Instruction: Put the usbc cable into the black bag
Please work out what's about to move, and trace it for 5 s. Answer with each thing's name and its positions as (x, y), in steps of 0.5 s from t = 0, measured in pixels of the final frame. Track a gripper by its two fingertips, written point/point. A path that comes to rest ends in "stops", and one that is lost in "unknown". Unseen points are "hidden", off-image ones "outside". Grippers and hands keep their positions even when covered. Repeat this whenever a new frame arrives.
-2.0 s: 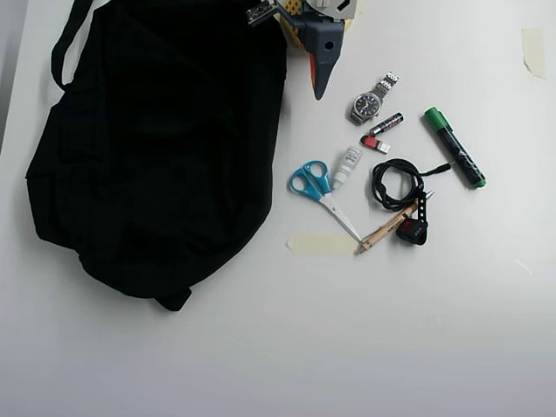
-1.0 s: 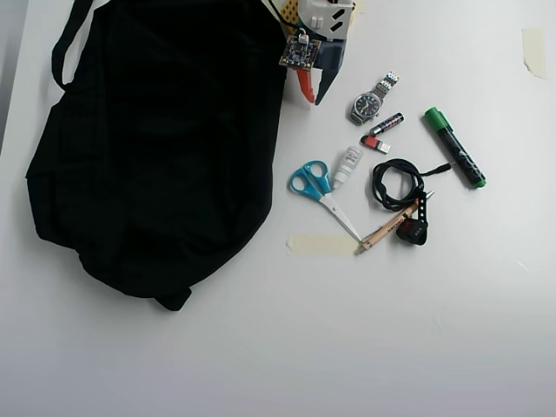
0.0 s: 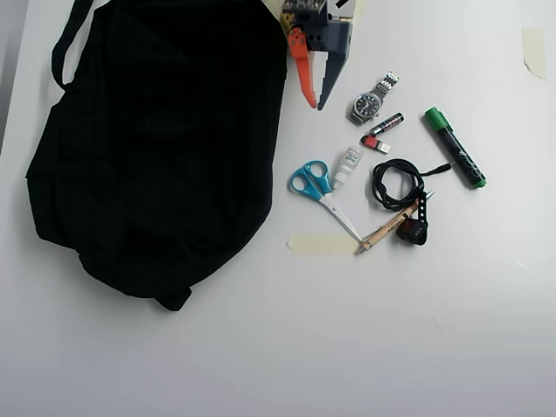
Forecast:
orange and gray gripper: (314, 108)/(320, 109) (334, 95)/(339, 96) (361, 108)/(366, 109) (332, 106)/(375, 130) (328, 120)/(383, 157) (339, 140)/(395, 168) (370, 148)/(426, 164) (387, 161)/(435, 165) (386, 170)/(431, 171) (374, 175)/(417, 178) (368, 180)/(413, 179)

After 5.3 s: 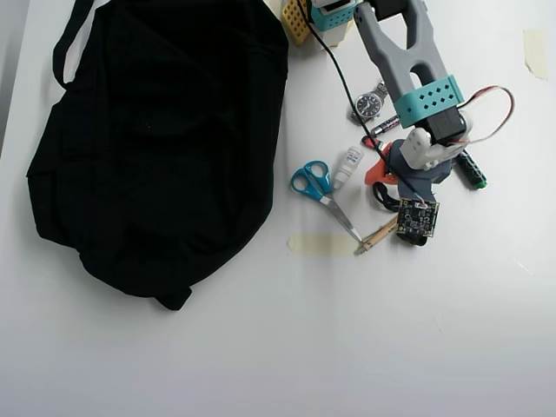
coiled black USB-C cable: (400, 183) (401, 184) (410, 184) (424, 185) (439, 174) (421, 155) (354, 134) (269, 112) (192, 95) (179, 105) (174, 116)
green-capped black marker: (455, 148) (455, 148) (459, 146) (464, 143) stops
wooden ballpoint pen: (394, 223) (394, 225) (398, 224) (405, 222) stops
black bike light with strap: (414, 226) (414, 226) (418, 228) (423, 231) stops
orange and gray gripper: (366, 182)/(412, 179) (365, 187)/(411, 180) (375, 187)/(410, 181) (394, 184)/(410, 181) (409, 172)/(417, 171) (390, 150)/(399, 151) (326, 125)/(334, 127) (245, 98)/(252, 102) (172, 65)/(185, 83) (253, 86)/(268, 102) (339, 119)/(346, 120)

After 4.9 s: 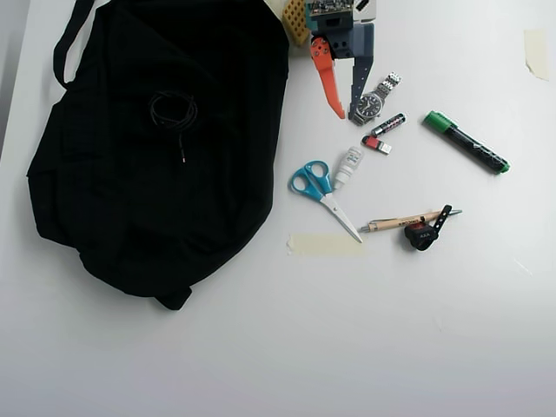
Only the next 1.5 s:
orange and gray gripper: (343, 118)/(350, 119) (325, 120)/(332, 121) (313, 114)/(318, 116) (309, 106)/(314, 109)

